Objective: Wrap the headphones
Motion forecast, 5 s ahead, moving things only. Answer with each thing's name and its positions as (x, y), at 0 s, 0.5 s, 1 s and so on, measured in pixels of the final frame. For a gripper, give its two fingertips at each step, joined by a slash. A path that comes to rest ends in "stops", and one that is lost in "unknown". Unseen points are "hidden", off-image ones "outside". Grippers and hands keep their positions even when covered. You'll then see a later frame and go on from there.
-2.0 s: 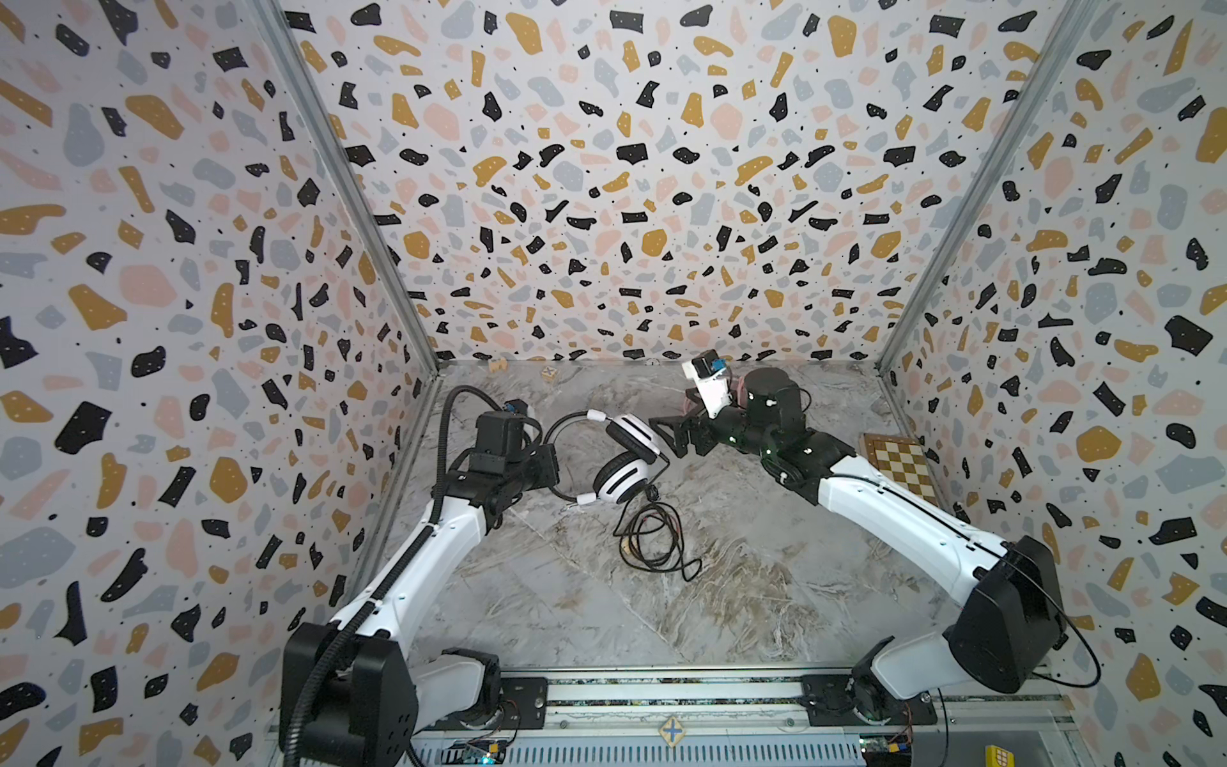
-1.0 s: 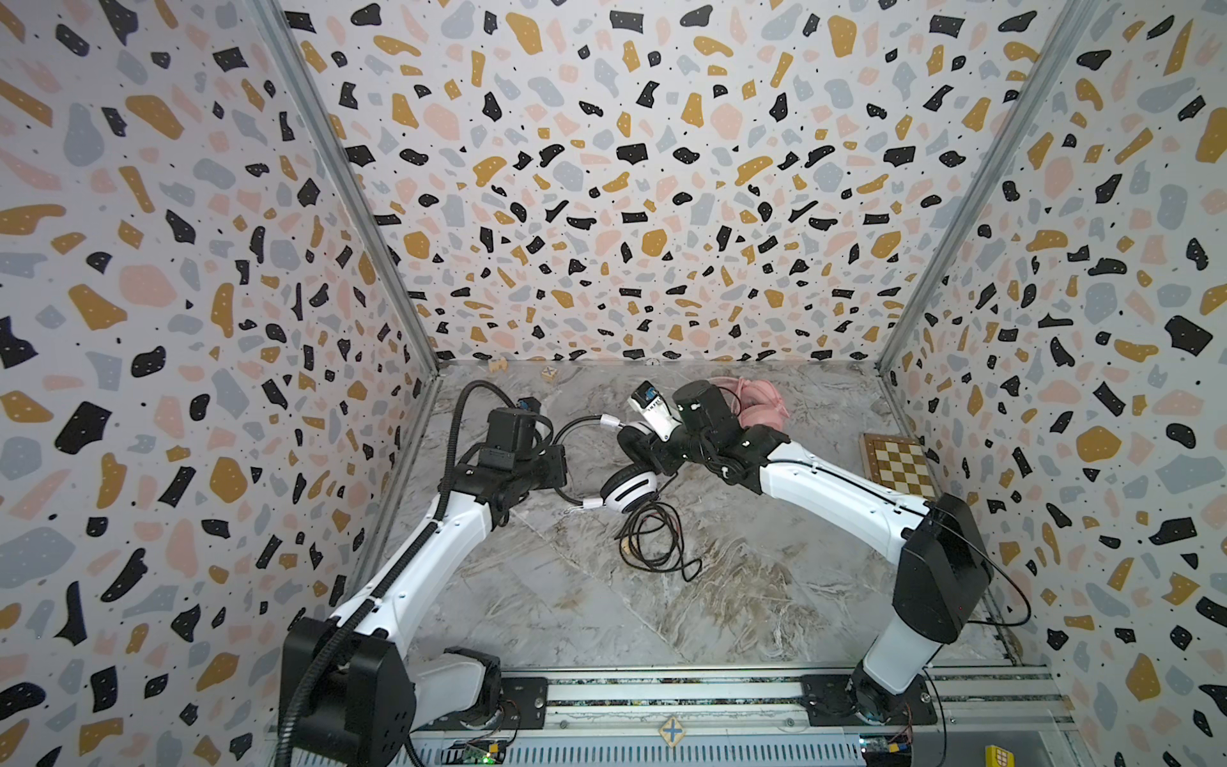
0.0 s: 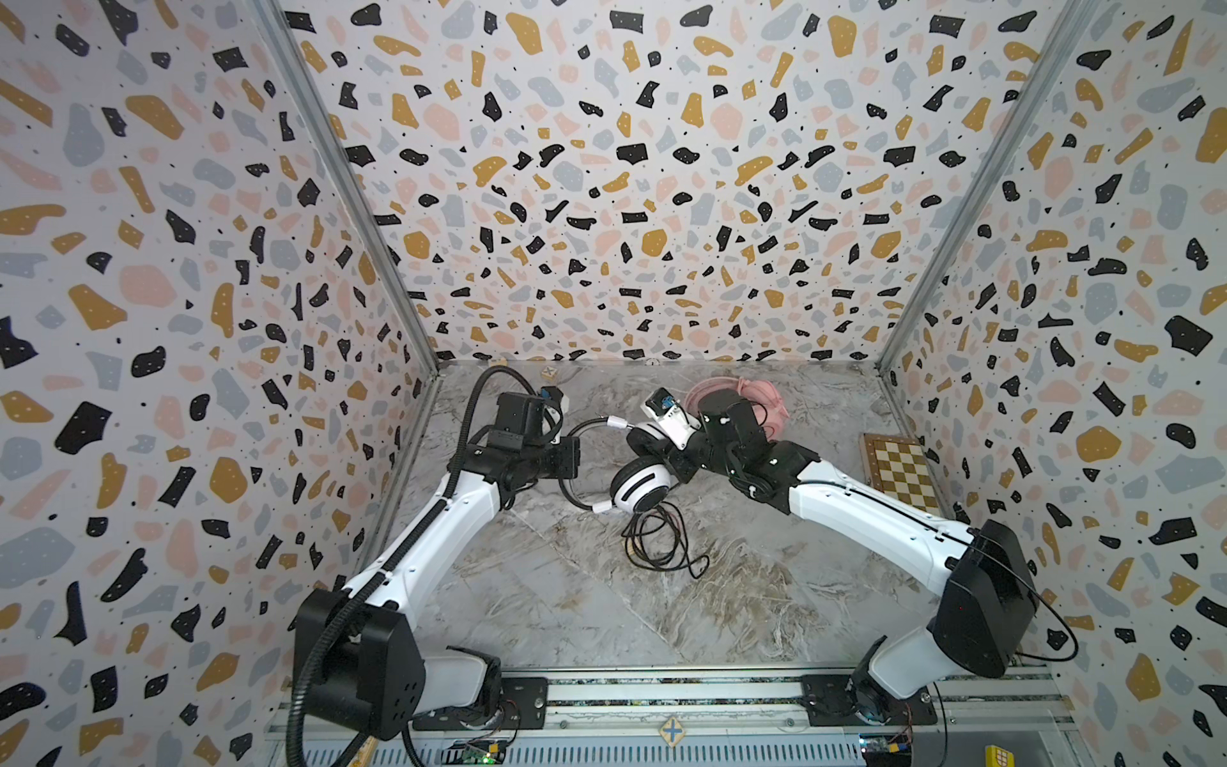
white and black wired headphones: (627, 464) (603, 442) (603, 370) (605, 337) (580, 321) (560, 296) (544, 268) (546, 270) (527, 303) (561, 332) (577, 337)
robot's left gripper: (576, 454)/(578, 454) (547, 443)/(549, 443) (549, 370)/(552, 369) (554, 332)/(556, 331) (534, 330)/(536, 329) (513, 325)/(515, 323) (513, 302)/(514, 300) (511, 303)/(512, 301) (482, 351)/(484, 348) (501, 365)/(503, 363) (532, 355)/(534, 354)
robot's right gripper: (645, 445)/(657, 431) (689, 436)/(718, 415) (675, 525)/(696, 506) (651, 515)/(668, 496) (675, 519)/(676, 518) (678, 533)/(680, 530) (660, 517)/(666, 512) (659, 511)/(659, 510) (625, 514)/(626, 513) (714, 446)/(715, 445) (743, 470)/(744, 470)

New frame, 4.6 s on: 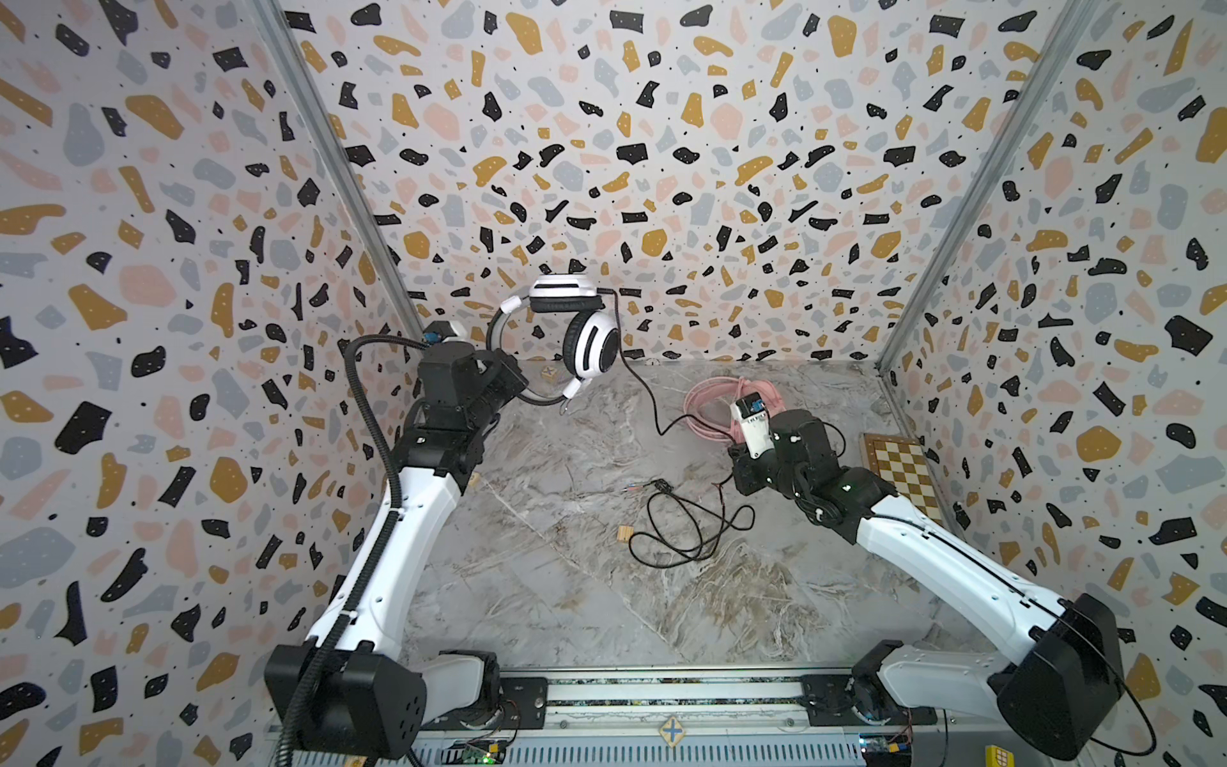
white and black wired headphones: (567, 337) (579, 337) (592, 365) (605, 392) (625, 425) (637, 444) (619, 439) (581, 400) (580, 364) (596, 353) (602, 368)
robot's left gripper: (513, 361)/(515, 359) (529, 355)/(531, 353) (530, 366)/(531, 364) (535, 388)/(538, 386) (569, 426)/(572, 426) (577, 433)/(579, 434) (550, 425)/(553, 425) (517, 414)/(521, 413) (524, 376)/(526, 374) (544, 387)/(546, 385) (548, 401)/(550, 399)
robot's right gripper: (726, 452)/(727, 451) (756, 470)/(756, 470) (703, 473)/(704, 472) (641, 457)/(642, 456) (673, 403)/(674, 402) (721, 363)/(722, 362) (757, 362)/(758, 362) (724, 399)/(724, 399) (712, 487)/(713, 487) (657, 457)/(658, 456) (655, 449)/(656, 449)

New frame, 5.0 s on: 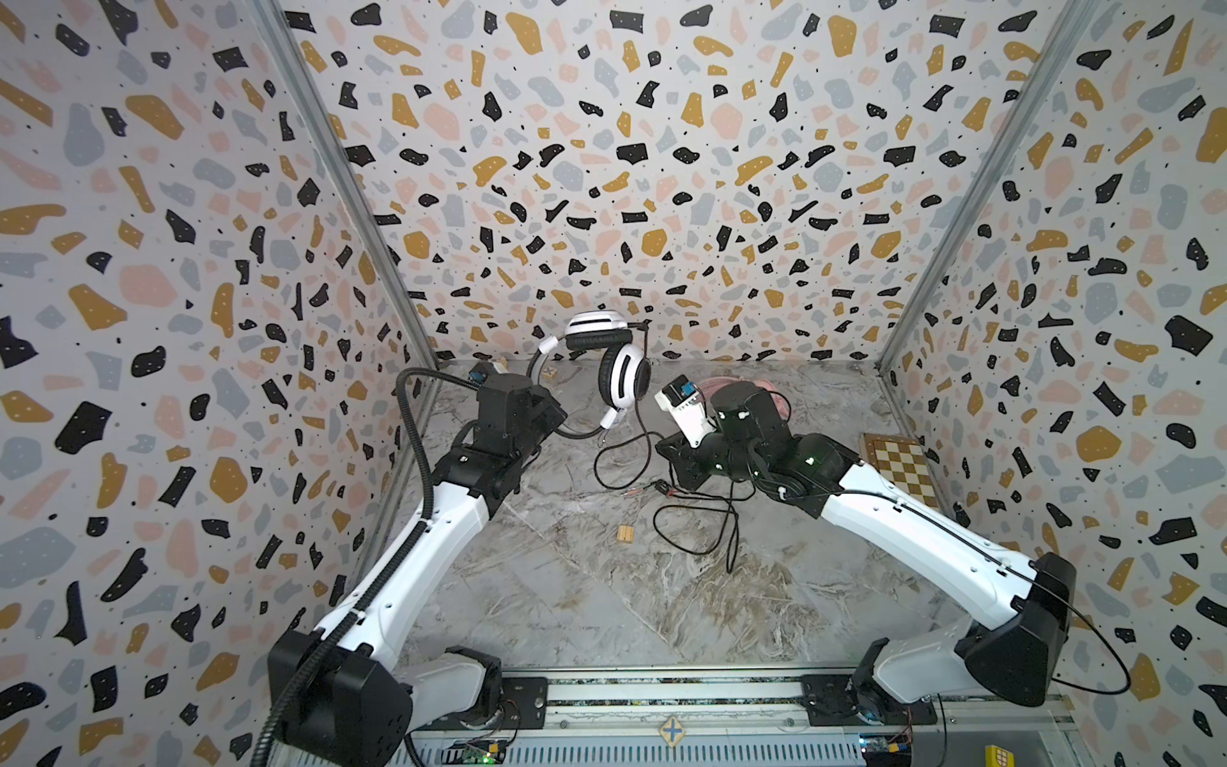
white and black wired headphones: (602, 368) (604, 378) (618, 406) (644, 456) (619, 452) (594, 444) (581, 415) (589, 370) (600, 349) (612, 328) (612, 316)
robot's left gripper: (548, 401)/(550, 399) (547, 408)/(550, 406) (570, 418)/(572, 417) (582, 447)/(584, 447) (557, 437)/(560, 437) (517, 440)/(520, 440) (506, 419)/(509, 418) (517, 362)/(520, 362) (542, 333)/(545, 332) (550, 331)/(552, 330) (551, 321)/(553, 320)
robot's right gripper: (655, 449)/(656, 449) (643, 430)/(644, 430) (633, 391)/(634, 390) (668, 342)/(669, 342) (697, 344)/(697, 344) (755, 330)/(756, 330) (764, 389)/(764, 389) (736, 421)/(746, 419) (698, 454)/(707, 443) (694, 460)/(700, 447) (696, 500)/(699, 485)

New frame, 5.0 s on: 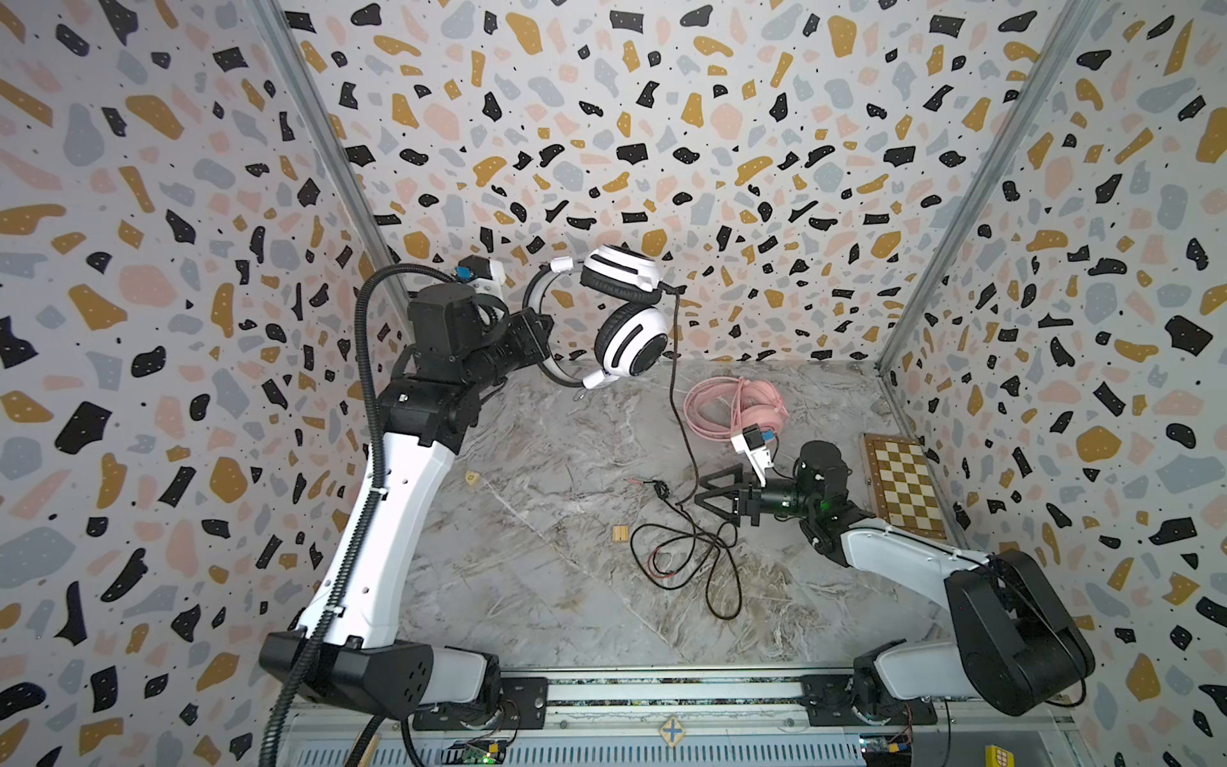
white and black wired headphones: (612, 316) (612, 316) (612, 314) (589, 320) (595, 327) (623, 348) (629, 376) (629, 393) (644, 431) (652, 457) (652, 469)
robot's left gripper: (551, 321)/(553, 320) (552, 321)/(555, 320) (556, 332)/(558, 330) (553, 359)/(554, 357) (554, 360)/(555, 358) (581, 377)/(582, 376) (567, 394)/(569, 392) (557, 402)/(560, 401) (569, 419)/(572, 419) (592, 434)/(595, 435) (588, 435)/(591, 436)
robot's right gripper: (696, 500)/(699, 485) (670, 506)/(672, 486) (657, 487)/(658, 486) (646, 451)/(647, 450) (671, 423)/(671, 423) (643, 421)/(643, 421) (651, 439)/(652, 438) (664, 449)/(665, 448) (668, 409)/(669, 408) (671, 385)/(672, 385) (705, 378)/(706, 378)

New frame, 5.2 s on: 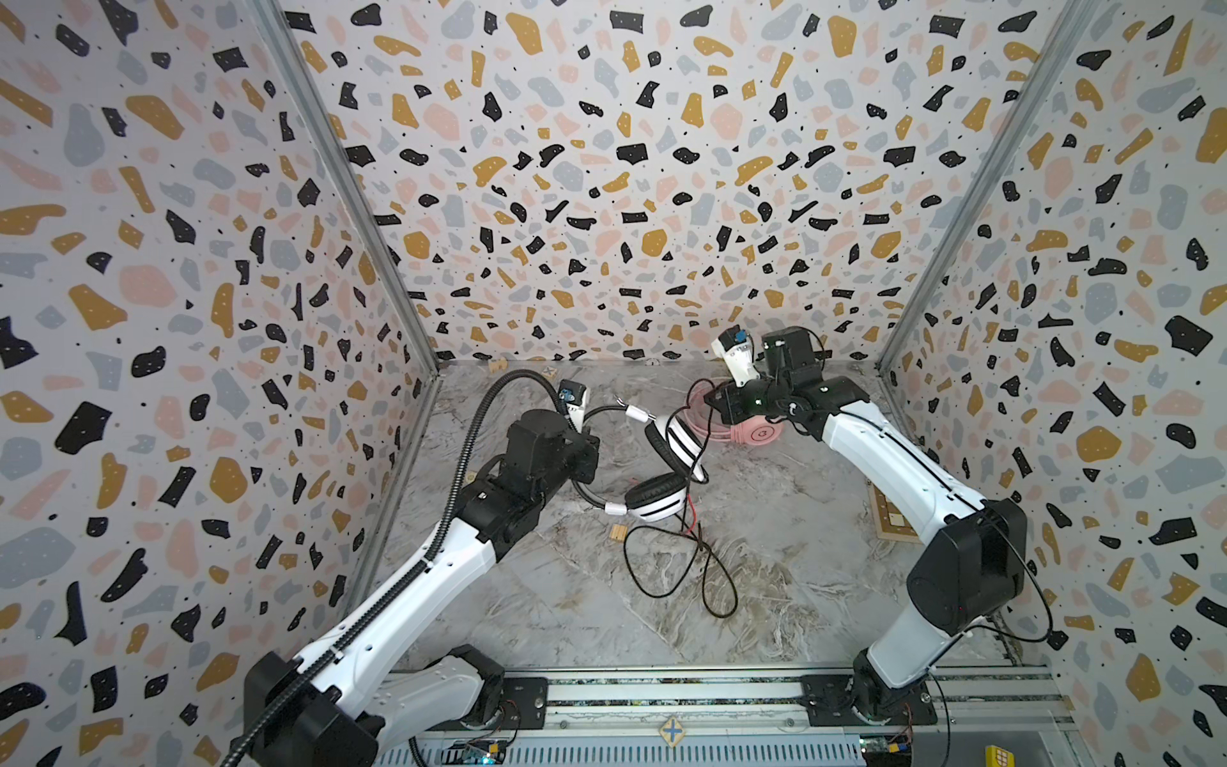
white and black wired headphones: (652, 468) (662, 463) (660, 454) (646, 444) (640, 434) (635, 421) (615, 387) (604, 364) (635, 388) (653, 418) (667, 443)
robot's left gripper: (587, 429)/(590, 430) (597, 424)/(600, 425) (595, 418)/(598, 418) (577, 419)/(580, 419) (571, 413)/(574, 413) (570, 410)/(573, 410) (565, 385)/(567, 384) (557, 394)/(559, 392) (567, 407)/(570, 406) (586, 422)/(589, 422) (595, 432)/(598, 432)
robot's right gripper: (705, 398)/(706, 397) (702, 424)/(703, 424) (697, 438)/(706, 436) (715, 435)/(736, 426) (706, 496)/(726, 487) (691, 497)/(695, 495) (696, 518)/(697, 517) (648, 511)/(649, 511) (639, 514)/(640, 513) (659, 496)/(660, 495) (683, 459)/(684, 458)

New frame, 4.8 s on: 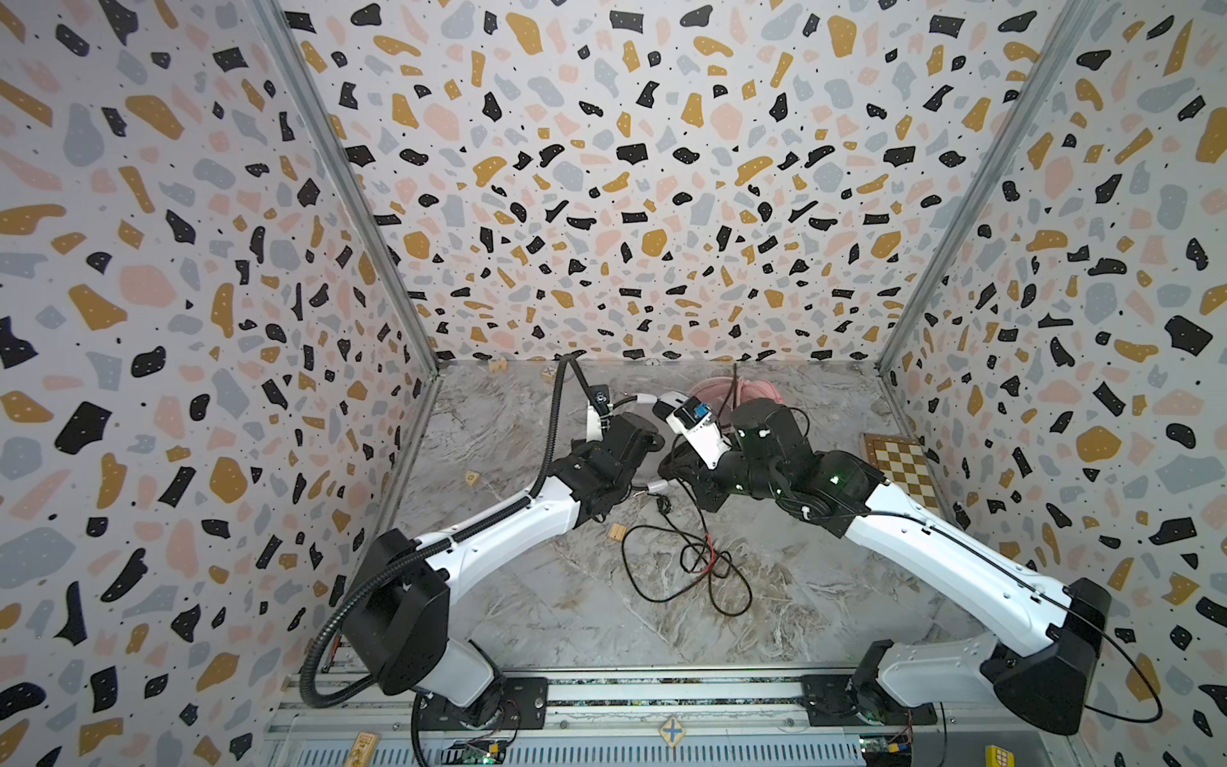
white and black wired headphones: (667, 441) (673, 452) (684, 468) (697, 484) (703, 493) (699, 489) (685, 472) (676, 456) (664, 434) (652, 431) (646, 418)
robot's left gripper: (598, 432)/(600, 431) (596, 429)/(599, 429) (626, 449)/(629, 449) (644, 454)/(646, 455) (653, 456)/(655, 457) (642, 442)/(644, 444) (629, 433)/(631, 434) (622, 416)/(624, 417) (609, 401)/(611, 401) (597, 409)/(599, 409) (587, 396)/(590, 395)
robot's right gripper: (669, 470)/(669, 469) (730, 446)/(731, 446) (706, 402)/(707, 402) (674, 423)/(675, 423) (660, 437)/(660, 436) (717, 410)/(717, 409) (728, 417)/(728, 417) (727, 432)/(727, 432) (717, 453)/(718, 453) (718, 441)/(718, 441) (703, 471)/(703, 471)

